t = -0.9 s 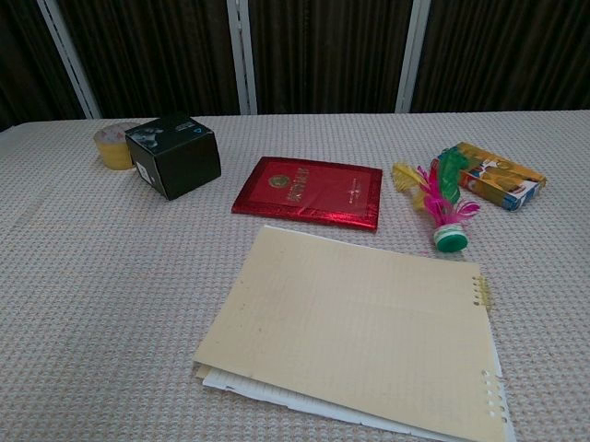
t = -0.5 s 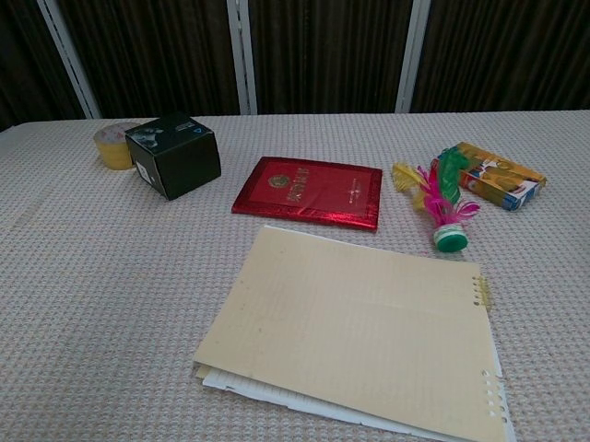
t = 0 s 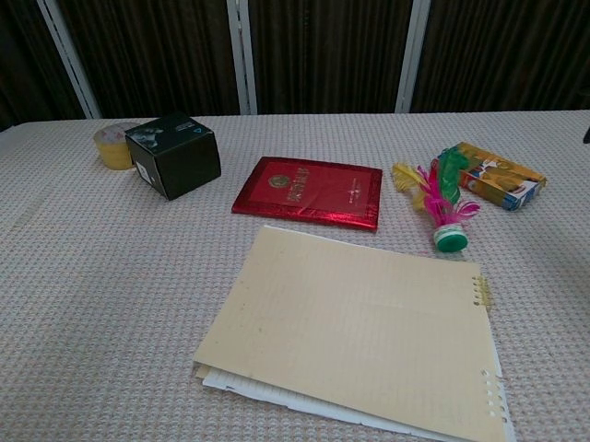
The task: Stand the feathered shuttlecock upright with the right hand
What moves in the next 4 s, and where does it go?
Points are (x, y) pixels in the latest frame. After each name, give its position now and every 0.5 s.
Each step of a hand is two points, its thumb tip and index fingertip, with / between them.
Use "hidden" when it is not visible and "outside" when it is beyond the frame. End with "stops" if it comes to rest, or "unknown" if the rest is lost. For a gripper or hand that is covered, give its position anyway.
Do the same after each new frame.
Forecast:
colorful feathered shuttlecock: (441, 196) (441, 196) (441, 196) (444, 197) (458, 203) (476, 203) (508, 170) (516, 172) (516, 172)
five-fingered robot hand: (588, 184)/(584, 142) (559, 183)/(506, 134) (509, 196)/(459, 155) (474, 205)/(429, 167) (479, 216)/(449, 178) (486, 196)/(473, 179) (525, 160)/(517, 140) outside outside

